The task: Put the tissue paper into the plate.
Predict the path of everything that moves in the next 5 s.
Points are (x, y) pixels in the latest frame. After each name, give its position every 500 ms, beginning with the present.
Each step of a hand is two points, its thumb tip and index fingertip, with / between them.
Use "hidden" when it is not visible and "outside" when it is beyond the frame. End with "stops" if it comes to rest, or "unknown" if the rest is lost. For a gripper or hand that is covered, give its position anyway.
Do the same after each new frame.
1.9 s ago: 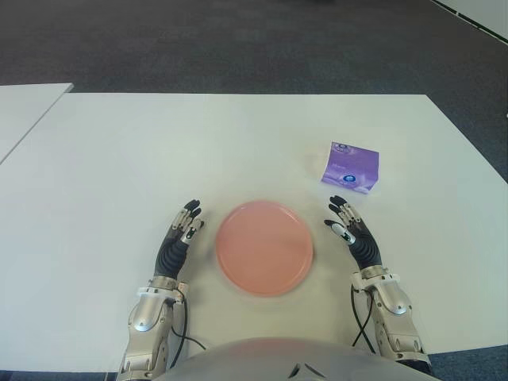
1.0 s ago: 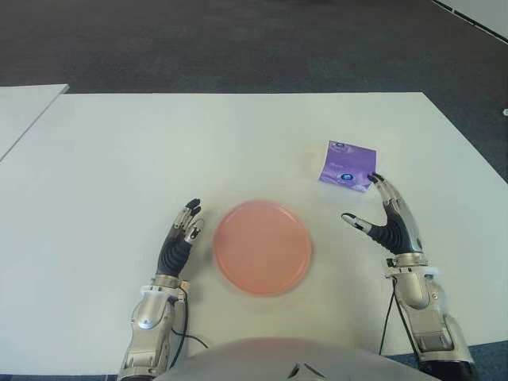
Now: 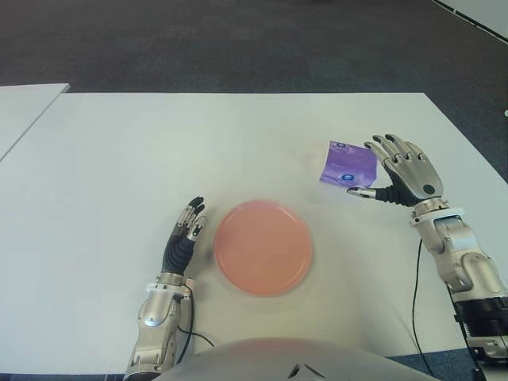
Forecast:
purple tissue pack: (349, 167) (349, 167) (349, 167) (349, 167) (349, 167) (349, 167) (349, 167) (348, 167) (342, 169) (340, 170) (337, 170)
right robot hand: (348, 190)/(364, 144) (334, 178)/(348, 140) (326, 175)/(339, 141) (322, 175)/(335, 142) (323, 174)/(336, 143) (324, 174)/(338, 144) (325, 173)/(339, 145) (321, 174)/(336, 146) (314, 180)/(329, 148) stops

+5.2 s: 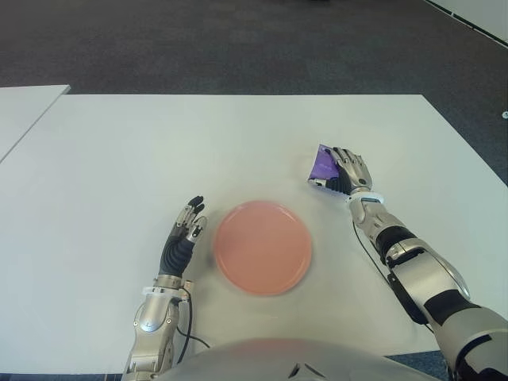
left robot hand: (204, 217)/(202, 197) (200, 217)/(197, 197) (197, 220)/(193, 199) (194, 222)/(189, 200) (191, 225)/(185, 202) (190, 224)/(184, 201) (189, 223)/(182, 201) (188, 222)/(182, 200) (189, 221)/(182, 199) (193, 218)/(187, 196) (197, 215)/(190, 194)

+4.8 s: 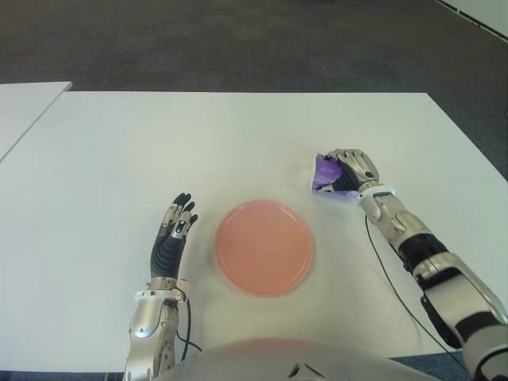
purple tissue pack: (338, 175) (343, 159) (338, 153) (314, 168) (285, 194) (265, 221) (278, 243) (286, 252) stops
left robot hand: (196, 216)/(190, 194) (198, 214)/(192, 193) (199, 214)/(193, 192) (199, 213)/(193, 192) (202, 212)/(196, 191) (204, 212)/(199, 190) stops
right robot hand: (317, 190)/(325, 158) (316, 173)/(330, 135) (308, 166)/(325, 123) (285, 183)/(298, 137) (260, 216)/(262, 167) (243, 245)/(242, 195) (253, 259)/(240, 199) (253, 260)/(237, 201) (252, 260)/(237, 201) (252, 257)/(238, 199) (252, 254)/(240, 196)

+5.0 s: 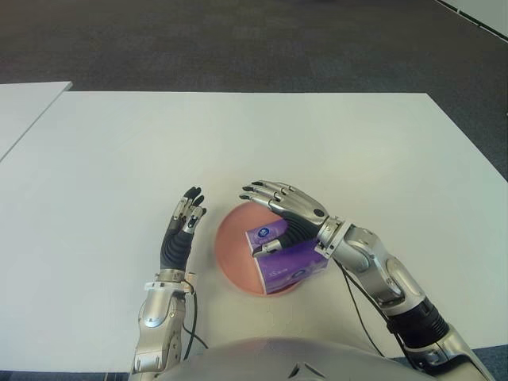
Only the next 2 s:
left robot hand: (206, 209)/(200, 189) (205, 208)/(202, 189) (204, 210)/(201, 191) (196, 217)/(190, 199) (195, 217)/(190, 199)
right robot hand: (252, 254)/(240, 196) (289, 200)/(286, 168) (320, 174)/(321, 162) (319, 209)/(319, 193) (314, 208)/(314, 194)

